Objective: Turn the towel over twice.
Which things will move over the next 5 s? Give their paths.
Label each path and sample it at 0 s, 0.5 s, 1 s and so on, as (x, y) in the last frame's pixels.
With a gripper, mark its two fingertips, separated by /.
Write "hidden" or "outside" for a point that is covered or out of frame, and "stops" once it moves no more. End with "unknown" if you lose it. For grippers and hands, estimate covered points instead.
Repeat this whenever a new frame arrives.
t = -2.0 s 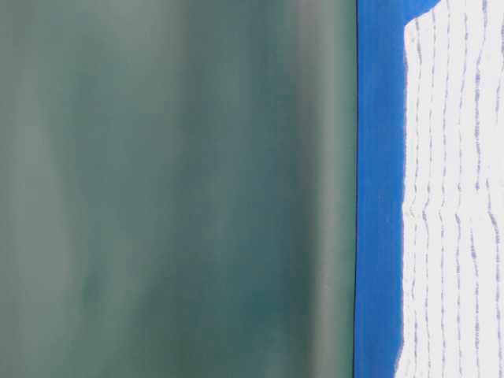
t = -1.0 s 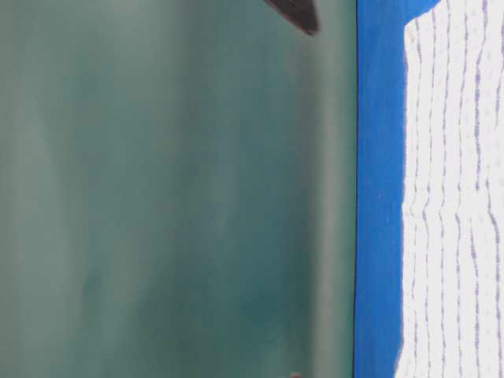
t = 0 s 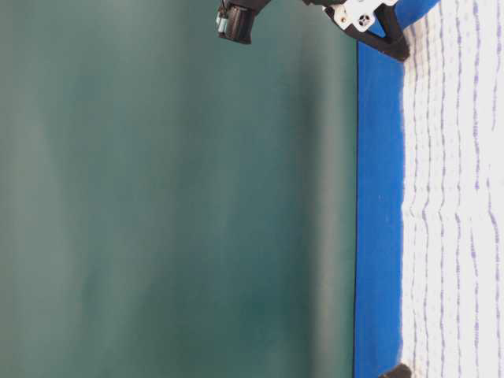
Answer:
white towel with blue stripes: (461, 197) (456, 198) (419, 202) (358, 207) (291, 211) (304, 210) (411, 180) (430, 185) (448, 191) (466, 197) (466, 197)
right gripper: (405, 60)/(408, 56) (396, 57)/(400, 53) (327, 60)/(331, 56) (241, 65)/(245, 61) (154, 70)/(158, 65) (159, 57)/(164, 52) outside outside outside outside outside
left gripper: (403, 365)/(409, 370) (391, 368)/(397, 373) (303, 350)/(309, 355) (223, 354)/(229, 358) (148, 365)/(155, 368) outside outside outside outside outside outside

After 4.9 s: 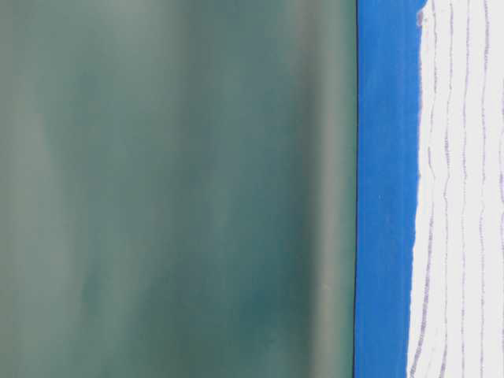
white towel with blue stripes: (466, 197) (466, 197) (466, 197) (466, 197) (465, 197) (452, 197) (386, 202) (311, 202) (266, 203) (306, 192) (404, 181)
right gripper: outside (267, 19)/(279, 6) (337, 33)/(346, 25) (405, 37)/(411, 31) (424, 35)/(429, 30) (393, 40)/(397, 35) (283, 62)/(287, 58) (187, 72)/(191, 67) (141, 57)/(146, 52) (184, 24)/(190, 20) outside
left gripper: outside outside (361, 374)/(386, 376) (404, 376)/(417, 376) (424, 375)/(430, 376) (393, 370)/(400, 375) (272, 345)/(277, 350) (195, 332)/(201, 336) (146, 343)/(153, 347) outside outside

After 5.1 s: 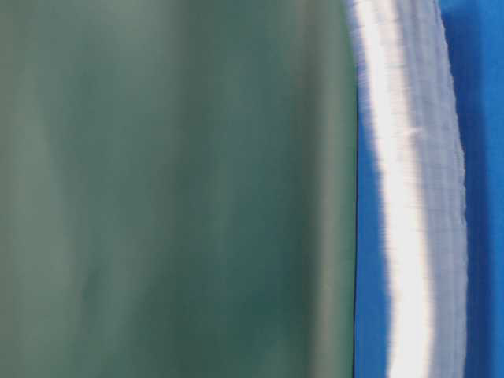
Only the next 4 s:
white towel with blue stripes: (419, 180) (461, 197) stops

